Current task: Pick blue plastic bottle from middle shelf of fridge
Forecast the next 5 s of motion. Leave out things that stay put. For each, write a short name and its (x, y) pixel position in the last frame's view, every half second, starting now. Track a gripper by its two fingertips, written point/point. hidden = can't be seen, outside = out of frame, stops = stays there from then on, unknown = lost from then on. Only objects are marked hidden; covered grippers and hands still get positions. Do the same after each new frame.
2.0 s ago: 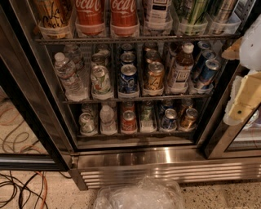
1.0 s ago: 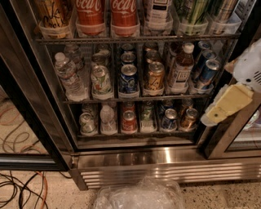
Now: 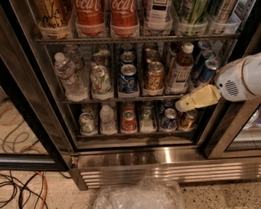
robot gripper with yellow fingers: (178, 107)/(202, 83) (174, 105)/(199, 84) (168, 103)/(194, 85) (159, 100)/(188, 87) (155, 96)/(187, 87) (160, 90)/(191, 81) (162, 90)/(192, 82) (164, 87)/(195, 82) (164, 85)/(195, 82) (173, 82)/(200, 83) (173, 80)/(199, 83)

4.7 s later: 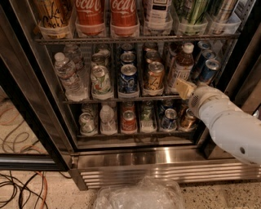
robot gripper with yellow fingers: (176, 81)/(201, 83) (172, 80)/(198, 82) (168, 78)/(195, 81) (166, 81)/(194, 82) (164, 83)/(196, 84) (164, 81)/(195, 82) (164, 80)/(195, 80) (164, 78)/(195, 78) (164, 74)/(195, 74) (165, 72)/(195, 71) (167, 72)/(194, 71)

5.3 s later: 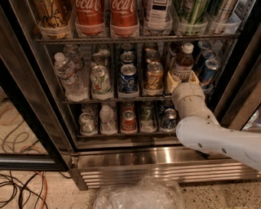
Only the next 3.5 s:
tea bottle with white cap: (181, 69) (182, 69) (182, 72) (187, 69) (197, 60) (199, 59) (200, 58) (201, 67)
tea bottle with white cap: (173, 60) (173, 60) (174, 60) (174, 62) (175, 64) (176, 66) (177, 67) (179, 70)
robot gripper with yellow fingers: (169, 72)/(192, 71) (169, 72)/(193, 71) (169, 73)/(194, 73) (172, 69)/(198, 70) (180, 60)/(209, 63) (182, 60)/(211, 63) (184, 59)/(213, 63) (183, 69)/(213, 71)

